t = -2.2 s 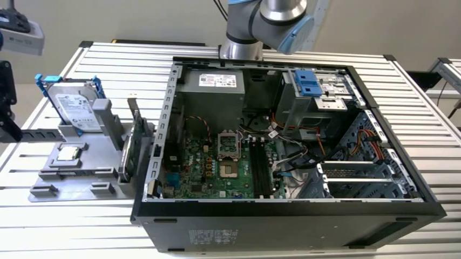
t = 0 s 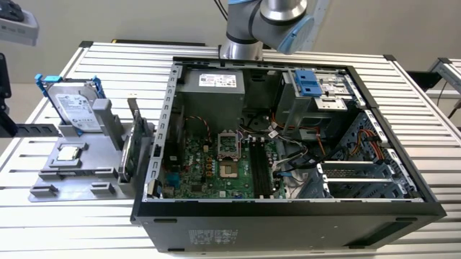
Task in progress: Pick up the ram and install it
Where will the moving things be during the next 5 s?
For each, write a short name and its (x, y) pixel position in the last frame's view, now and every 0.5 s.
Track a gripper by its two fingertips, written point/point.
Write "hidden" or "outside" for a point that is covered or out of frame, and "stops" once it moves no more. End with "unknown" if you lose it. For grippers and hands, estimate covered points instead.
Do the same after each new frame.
RAM stick: (7, 131) (5, 129) (4, 128) (3, 126) (2, 125) (1, 123) (0, 122) (0, 120) (0, 118) (0, 116) (0, 114)
gripper: (8, 134)/(8, 134) (7, 133)/(7, 133) (6, 132)/(6, 132) (5, 130)/(5, 130) (3, 128)/(3, 128) (1, 127)/(1, 127) outside outside outside outside outside

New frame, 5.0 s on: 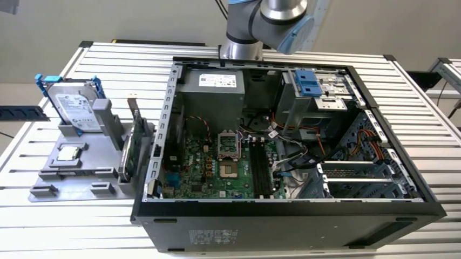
RAM stick: (0, 114) (0, 113) (0, 113) (0, 113) (0, 113) (2, 113) (6, 113) (10, 113) (15, 113) (20, 113) (25, 113)
gripper: outside outside outside outside outside (1, 116)/(1, 116) (5, 116)/(5, 116) (11, 116)/(11, 116) (16, 116)/(16, 116) (21, 116)/(21, 116) (26, 116)/(26, 116)

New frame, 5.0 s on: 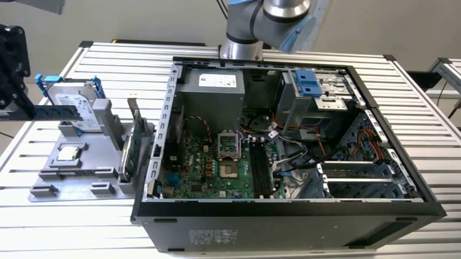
RAM stick: (25, 113) (30, 113) (35, 113) (41, 113) (45, 113) (51, 114) (55, 114) (61, 114) (66, 114) (71, 114) (76, 114)
gripper: (26, 116)/(26, 116) (31, 116)/(31, 116) (37, 116)/(37, 116) (42, 116)/(42, 116) (47, 116)/(47, 116) (53, 116)/(53, 116) (58, 116)/(58, 116) (63, 116)/(63, 116) (68, 116)/(68, 116) (73, 117)/(73, 117) (78, 117)/(78, 117)

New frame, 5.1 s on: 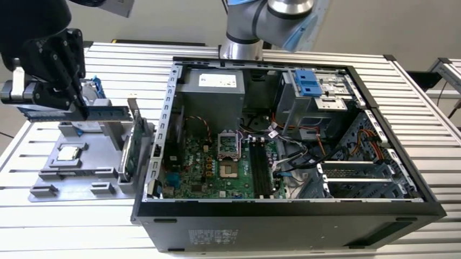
RAM stick: (77, 114) (82, 114) (87, 114) (92, 114) (97, 114) (102, 114) (107, 114) (112, 114) (117, 114) (122, 114) (127, 114)
gripper: (79, 117)/(79, 117) (84, 117)/(84, 117) (89, 117)/(89, 117) (94, 117)/(94, 117) (99, 117)/(99, 117) (104, 117)/(104, 117) (110, 117)/(110, 117) (115, 117)/(115, 117) (120, 117)/(120, 117) (126, 117)/(126, 117) (131, 117)/(131, 117)

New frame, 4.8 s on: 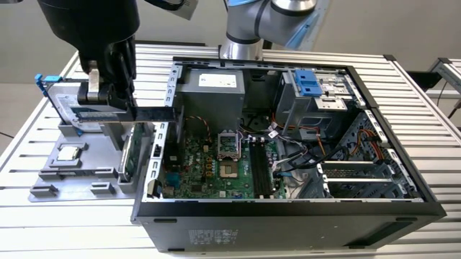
RAM stick: (125, 114) (130, 114) (136, 114) (140, 114) (145, 114) (150, 114) (156, 115) (160, 115) (164, 115) (169, 115) (174, 115)
gripper: (129, 117)/(129, 117) (134, 117)/(134, 117) (139, 117)/(139, 117) (144, 117)/(144, 117) (148, 117)/(148, 117) (153, 117)/(153, 117) (158, 117)/(158, 117) (163, 117)/(163, 117) (166, 117)/(166, 117) (171, 117)/(171, 117) (175, 117)/(175, 117)

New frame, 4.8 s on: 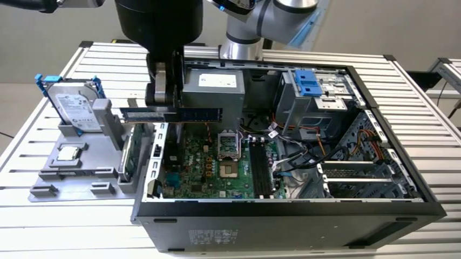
RAM stick: (172, 115) (176, 115) (180, 115) (184, 115) (188, 115) (192, 115) (198, 115) (203, 115) (207, 115) (212, 115) (216, 115)
gripper: (174, 117)/(174, 117) (178, 117)/(178, 117) (181, 117)/(181, 117) (185, 117)/(185, 117) (189, 118)/(189, 118) (195, 118)/(195, 118) (201, 118)/(201, 118) (206, 118)/(206, 118) (210, 118)/(210, 118) (214, 118)/(214, 118) (219, 118)/(219, 118)

